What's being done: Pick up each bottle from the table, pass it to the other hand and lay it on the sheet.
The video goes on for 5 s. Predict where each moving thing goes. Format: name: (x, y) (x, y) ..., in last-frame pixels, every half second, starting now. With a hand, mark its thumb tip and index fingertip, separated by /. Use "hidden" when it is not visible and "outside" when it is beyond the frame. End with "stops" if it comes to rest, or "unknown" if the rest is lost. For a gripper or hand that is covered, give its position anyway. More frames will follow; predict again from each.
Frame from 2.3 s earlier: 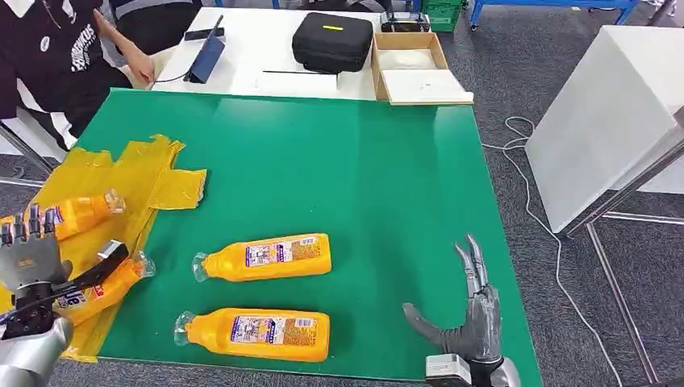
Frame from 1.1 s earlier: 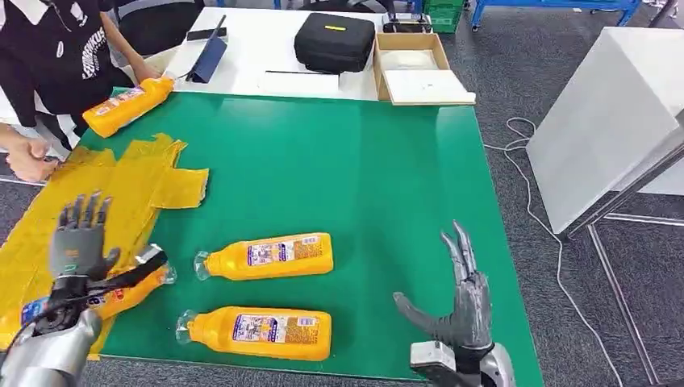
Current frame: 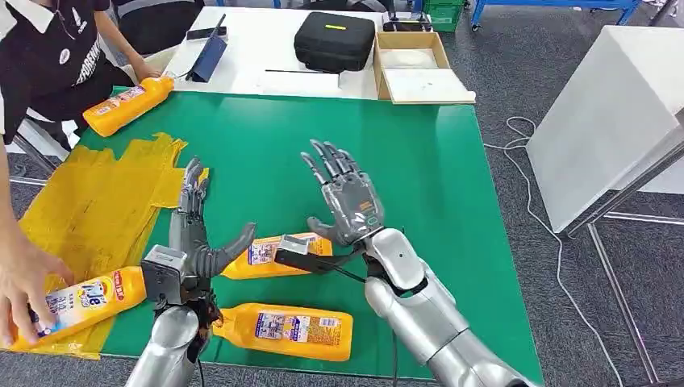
orange juice bottle: (128, 107) (129, 107) (129, 105) (133, 96) (141, 103) (151, 105) stops
orange juice bottle: (80, 307) (115, 176) (139, 135) (141, 124) (144, 124) (153, 122) stops
left robot hand: (253, 224)/(201, 164) (249, 228)/(193, 168) (249, 229)/(193, 168) (249, 229)/(193, 168) (242, 221)/(183, 167) (240, 215)/(179, 164) (242, 215)/(181, 165) (247, 213)/(187, 162) (247, 214)/(188, 164) (244, 218)/(185, 169) (239, 221)/(180, 171)
right robot hand: (310, 220)/(301, 153) (283, 234)/(267, 168) (282, 235)/(266, 170) (282, 235)/(266, 170) (275, 250)/(253, 195) (268, 257)/(240, 212) (270, 263)/(245, 218) (272, 272)/(253, 227) (274, 277)/(261, 232) (277, 280)/(268, 237) (279, 281)/(272, 238)
human hand on the left: (72, 278)/(52, 325) (94, 151)/(87, 174) (109, 108)/(113, 128) (121, 84)/(129, 107) (134, 92)/(128, 113) (139, 69)/(138, 89) (121, 29)/(128, 41) (112, 20)/(119, 31) (131, 41)/(135, 53) (140, 49)/(144, 61) (141, 49)/(144, 61)
human hand on the right: (159, 73)/(152, 84) (151, 66)/(149, 80) (146, 60)/(144, 75) (137, 55)/(137, 68) (137, 55)/(135, 68) (138, 51)/(138, 63) (137, 53)/(138, 65) (135, 56)/(137, 67) (133, 57)/(138, 67) outside outside

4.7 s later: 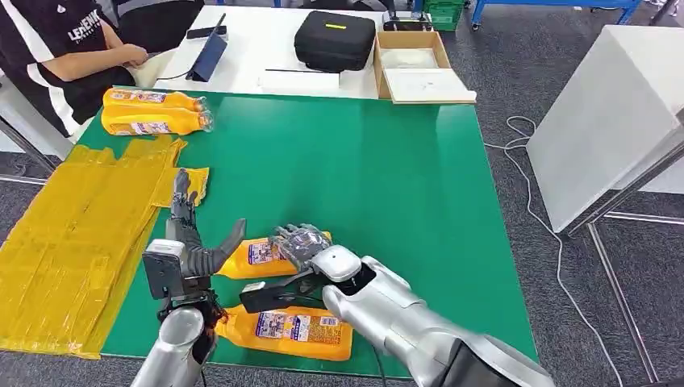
orange juice bottle: (266, 258) (269, 256) (273, 256) (275, 260) (276, 266) (275, 267) (276, 264) (263, 221) (276, 192) (297, 168) (316, 148)
left robot hand: (243, 219)/(184, 171) (237, 221)/(177, 172) (231, 222)/(170, 174) (228, 221)/(166, 174) (226, 218)/(164, 173) (225, 217)/(161, 172) (224, 219)/(160, 174) (224, 220)/(159, 169) (252, 212)/(191, 155) (286, 202)/(233, 138) (317, 189)/(271, 121)
right robot hand: (278, 281)/(270, 238) (280, 281)/(274, 237) (283, 280)/(279, 236) (288, 283)/(285, 237) (295, 287)/(295, 239) (299, 288)/(300, 240) (299, 287)/(302, 241) (291, 251)/(295, 204) (302, 231)/(310, 182) (318, 217)/(331, 167) (332, 206)/(349, 155)

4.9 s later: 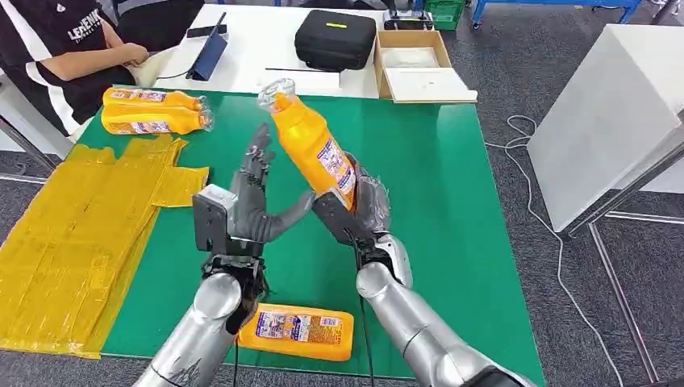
orange juice bottle: (314, 149) (322, 145) (305, 160) (299, 171) (298, 173) (296, 174) (294, 175) (292, 175) (280, 172) (258, 169) (223, 168)
left robot hand: (313, 193)/(266, 125) (330, 173)/(289, 106) (332, 174)/(289, 120) (337, 185)/(298, 123) (336, 187)/(299, 126) (334, 187)/(300, 131) (332, 186)/(304, 138) (330, 185)/(308, 145) (320, 179)/(295, 142) (300, 174)/(273, 140) (266, 172)/(240, 141)
right robot hand: (331, 206)/(348, 155) (333, 206)/(352, 155) (320, 220)/(335, 160) (316, 228)/(329, 164) (315, 229)/(327, 165) (314, 230)/(326, 166) (313, 230)/(325, 166) (312, 230)/(324, 167) (300, 234)/(320, 169) (307, 232)/(340, 166) (346, 219)/(400, 152)

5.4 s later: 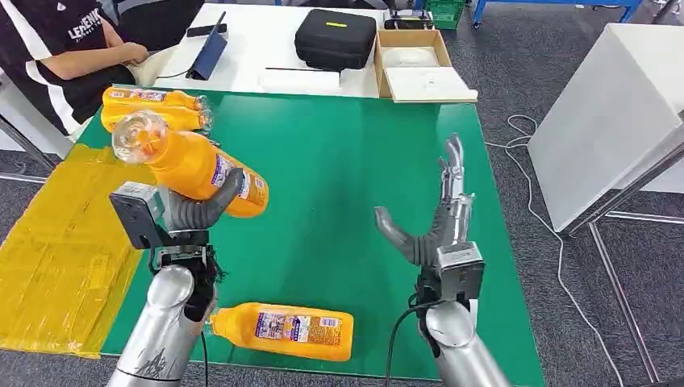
orange juice bottle: (196, 168) (139, 174) (117, 204) (96, 241) (88, 239) (84, 227) (81, 215) stops
left robot hand: (239, 170)/(215, 142) (147, 205)/(128, 146) (138, 220)/(132, 177) (120, 253)/(119, 214) (118, 261)/(114, 218) (120, 262)/(111, 214) (142, 247)/(123, 195) (214, 220)/(168, 173) (243, 216)/(199, 166) (244, 214)/(199, 165) (245, 210)/(199, 163)
right robot hand: (377, 208)/(448, 141) (440, 229)/(529, 181) (445, 245)/(534, 195) (446, 256)/(534, 202) (436, 255)/(521, 197) (424, 253)/(505, 190) (398, 245)/(470, 182) (323, 244)/(370, 161) (270, 276)/(274, 192) (264, 303)/(256, 219) (280, 333)/(274, 254)
human hand on the left: (141, 47)/(144, 59) (141, 47)/(144, 59) (141, 47)/(144, 59) (141, 47)/(144, 59) (141, 47)/(144, 59) (141, 47)/(144, 59) (141, 47)/(144, 59) (131, 56)/(125, 68) (25, 187)/(3, 196) (47, 188)/(12, 208) (62, 175)/(34, 205)

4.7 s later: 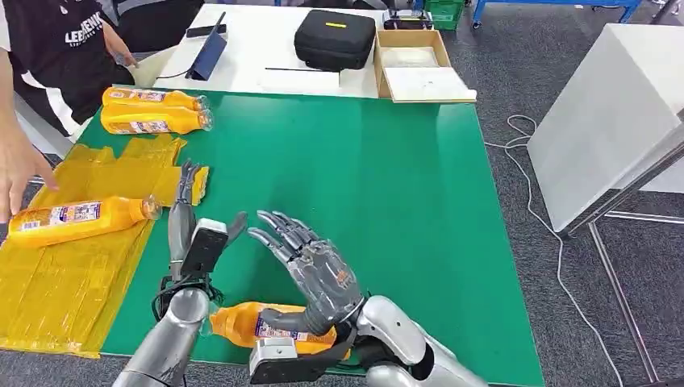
orange juice bottle: (81, 220) (81, 218) (85, 207) (90, 198) (111, 164) (129, 136) (125, 148) stops
orange juice bottle: (280, 329) (280, 329) (280, 329) (279, 324) (279, 322) (278, 320) (274, 317) (271, 311) (268, 305) (268, 294) (269, 281)
left robot hand: (245, 213)/(199, 165) (245, 208)/(199, 163) (262, 222)/(222, 175) (268, 229)/(230, 183) (269, 235)/(231, 189) (270, 240)/(232, 194) (275, 241)/(235, 195) (274, 241)/(232, 195) (273, 240)/(229, 195) (270, 239)/(224, 195) (266, 239)/(219, 196)
right robot hand: (262, 313)/(249, 230) (293, 346)/(291, 269) (306, 365)/(305, 291) (313, 356)/(311, 288) (314, 352)/(311, 286) (313, 350)/(308, 285) (309, 347)/(300, 283) (305, 342)/(293, 283) (301, 337)/(287, 283) (300, 327)/(289, 275) (300, 315)/(294, 264)
human hand on the left: (56, 188)/(16, 213) (66, 166)/(46, 200) (72, 152)/(63, 173) (86, 157)/(71, 179) (96, 126)/(88, 146) (108, 79)/(109, 95) (125, 22)/(131, 33) (133, 40)/(136, 51) (141, 57)/(142, 69) (143, 62)/(144, 74) (143, 63)/(144, 75)

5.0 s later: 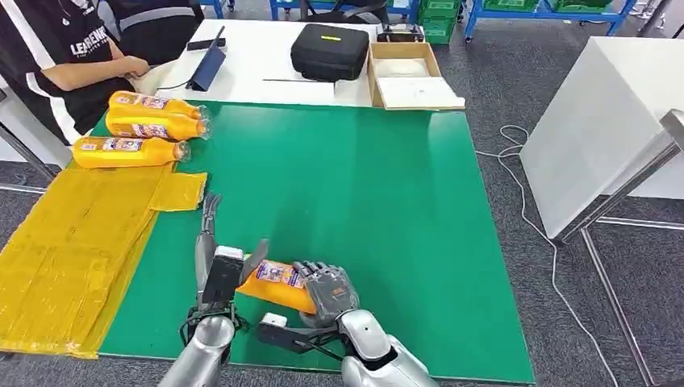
orange juice bottle: (269, 281) (307, 253) (367, 224) (375, 209) (345, 198) (316, 188) (305, 190) (309, 197) (317, 204) (321, 206) (325, 207)
left robot hand: (266, 239)/(219, 196) (255, 243)/(204, 201) (237, 243)/(178, 202) (250, 238)/(193, 195) (284, 230)/(235, 183) (318, 222)/(277, 171) (329, 217)/(292, 164) (333, 216)/(304, 161) (342, 216)/(325, 156) (346, 216)/(333, 160) (349, 216)/(339, 165)
right robot hand: (300, 315)/(294, 264) (331, 294)/(334, 244) (376, 274)/(394, 226) (376, 263)/(402, 216) (348, 256)/(375, 206) (320, 249)/(347, 196) (308, 245)/(335, 196) (314, 247)/(339, 200) (327, 251)/(349, 203) (327, 252)/(357, 201) (325, 252)/(366, 198)
human hand on the left: (143, 63)/(144, 75) (143, 58)/(144, 70) (140, 48)/(145, 63) (146, 46)/(155, 59) (158, 53)/(172, 56) (171, 60)/(188, 54) (178, 63)/(196, 53) (178, 63)/(196, 53) (177, 62)/(195, 53) (165, 59)/(179, 56) (151, 54)/(159, 60)
human hand on the right: outside (147, 60)/(156, 60) (124, 43)/(142, 64) outside outside outside outside outside outside outside outside

